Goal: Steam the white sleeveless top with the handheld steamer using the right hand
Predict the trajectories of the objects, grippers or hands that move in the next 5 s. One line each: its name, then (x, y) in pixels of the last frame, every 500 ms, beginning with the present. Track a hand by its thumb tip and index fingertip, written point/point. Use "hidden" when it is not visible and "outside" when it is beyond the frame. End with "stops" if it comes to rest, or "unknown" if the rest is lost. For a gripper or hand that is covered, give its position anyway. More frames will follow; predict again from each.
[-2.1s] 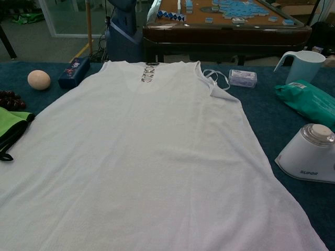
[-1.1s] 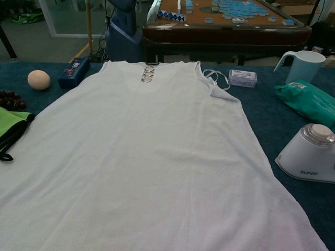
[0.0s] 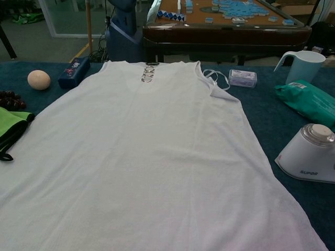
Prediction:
white handheld steamer: (319, 155) (319, 155) (319, 153) (318, 150) (318, 143) (315, 128) (303, 116) (285, 107) (248, 101) (215, 111) (197, 126)
left robot hand: outside outside outside outside outside outside outside (0, 152)/(8, 102) (18, 184)/(66, 142) (55, 222)/(100, 177) (61, 230)/(105, 186)
right robot hand: outside outside outside outside outside outside outside (306, 111)/(297, 84) (261, 104)/(251, 77) (225, 110)/(215, 87) (205, 123)/(197, 101)

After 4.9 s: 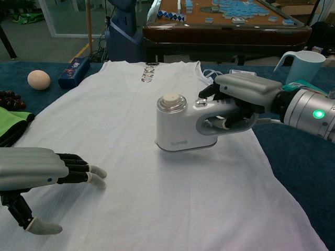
white handheld steamer: (200, 123) (187, 138) (192, 150) (205, 155) (208, 157) (189, 173) (184, 166) (193, 150) (177, 158) (172, 179) (199, 181)
left robot hand: (61, 229)/(104, 186) (62, 233)/(106, 189) (62, 235)/(107, 189) (62, 237)/(108, 190) (59, 240)/(106, 193) (52, 244)/(101, 195) (48, 244)/(99, 195) (48, 246)/(100, 196) (46, 248)/(98, 197) (42, 250)/(96, 198) (40, 250)/(96, 200)
right robot hand: (208, 120)/(199, 98) (195, 134)/(186, 112) (201, 147)/(191, 125) (216, 153)/(205, 132) (219, 155)/(208, 134) (203, 168)/(190, 146) (198, 158)/(183, 138) (205, 144)/(192, 125) (190, 152)/(176, 132) (187, 172)/(171, 151) (216, 175)/(198, 153)

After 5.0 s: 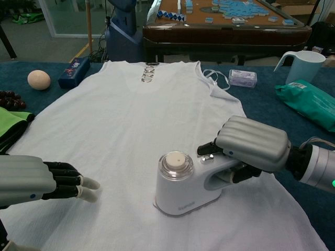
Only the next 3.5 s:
white handheld steamer: (199, 181) (227, 170) (271, 142) (311, 128) (324, 138) (326, 146) stops
left robot hand: (40, 250)/(96, 200) (39, 250)/(97, 201) (39, 238)/(95, 187) (38, 204)/(87, 154) (25, 177)/(69, 127) (14, 162)/(54, 114) outside outside
right robot hand: (216, 175)/(198, 153) (243, 165)/(226, 142) (293, 142)/(276, 116) outside outside outside outside outside

